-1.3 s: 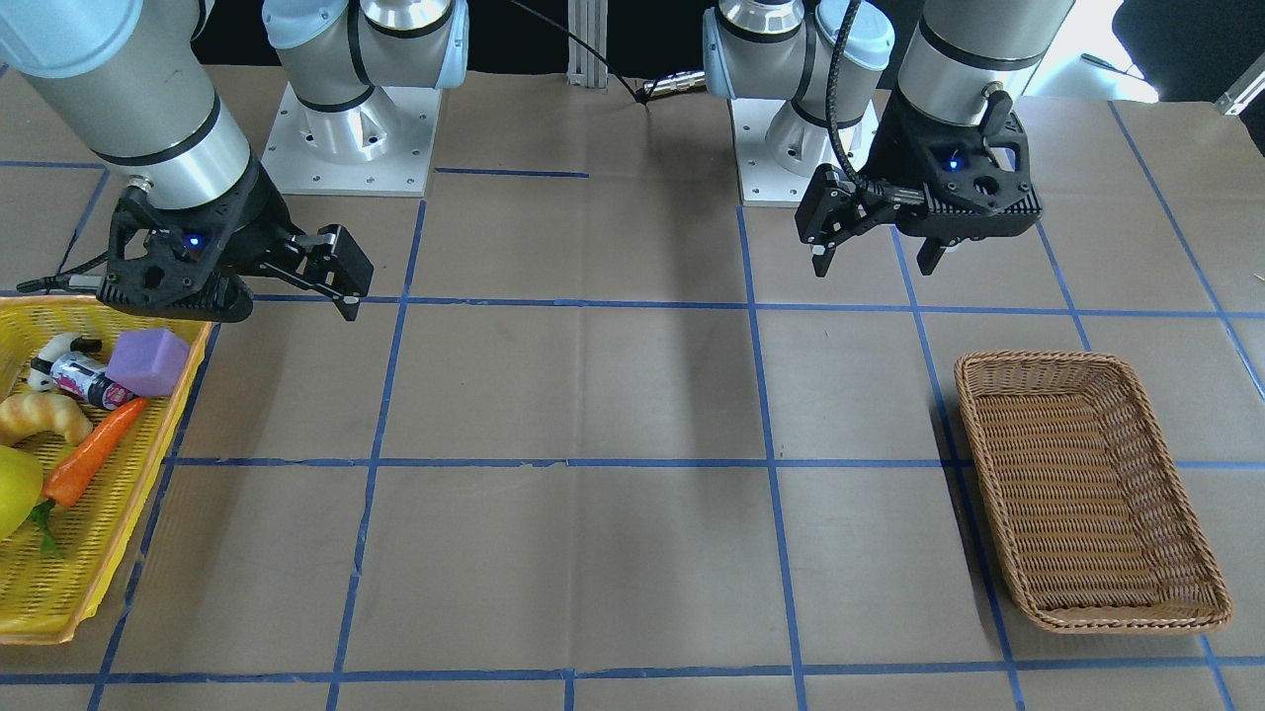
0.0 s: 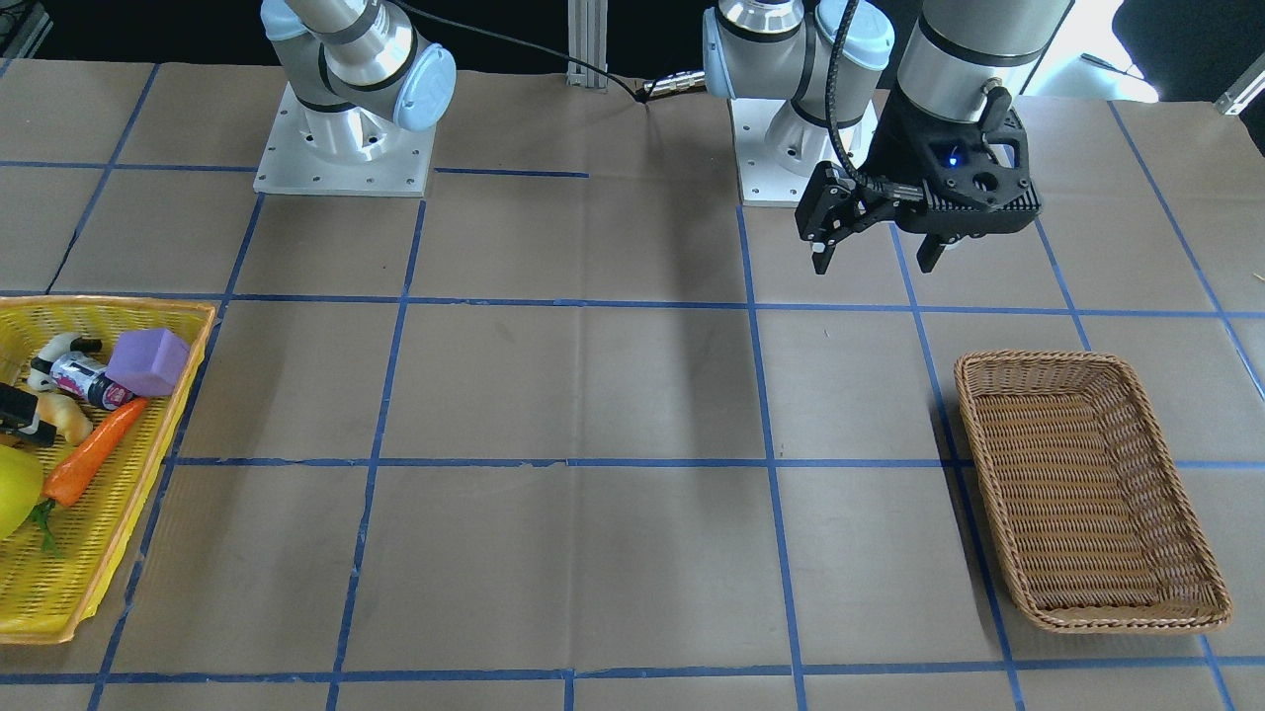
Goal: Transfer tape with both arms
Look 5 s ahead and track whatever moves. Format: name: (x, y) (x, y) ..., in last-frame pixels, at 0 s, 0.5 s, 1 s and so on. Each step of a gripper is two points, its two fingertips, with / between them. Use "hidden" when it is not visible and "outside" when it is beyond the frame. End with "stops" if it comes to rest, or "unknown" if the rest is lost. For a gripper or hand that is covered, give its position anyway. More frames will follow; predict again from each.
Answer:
yellow tape roll: (2, 490) (1, 483) (1, 476) (9, 468) (183, 435) (345, 422) (506, 412) (632, 405) (632, 405) (632, 405) (653, 409)
robot's left gripper: (919, 266)/(824, 266) (919, 266)/(824, 267) (918, 266)/(823, 266) (918, 265)/(823, 266) (917, 265)/(822, 265) (916, 264)/(821, 265) (915, 263)/(820, 263) (900, 274)/(807, 273) (793, 297)/(712, 294) (722, 374)/(651, 367) (691, 395)/(636, 387)
robot's right gripper: (51, 440)/outside (33, 471)/outside (36, 469)/outside outside (202, 420)/(180, 422) (494, 368)/(475, 367) (650, 373)/(632, 369) (631, 395)/(555, 378) (406, 368)/(315, 355) (374, 341)/(280, 332) (364, 331)/(268, 324)

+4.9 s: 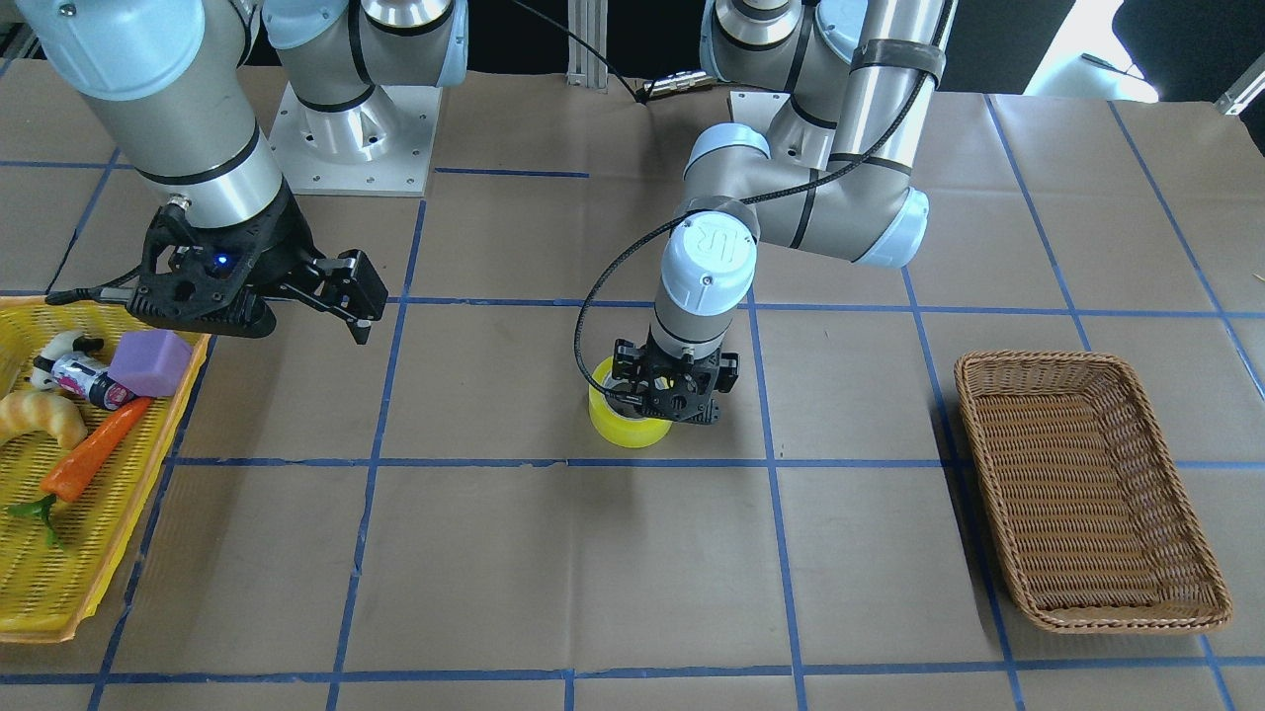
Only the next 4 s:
yellow tape roll: (632, 405) (710, 421) (788, 437) (866, 453) (946, 466) (1027, 478) (1075, 486) stops
robot's left gripper: (697, 391)/(635, 383) (674, 398)/(649, 393) (707, 420)/(690, 418) (928, 457)/(908, 456) (1116, 474)/(1096, 471) (1145, 470)/(1102, 466) (1119, 404)/(1036, 398) (963, 296)/(869, 295) (879, 274)/(784, 268)

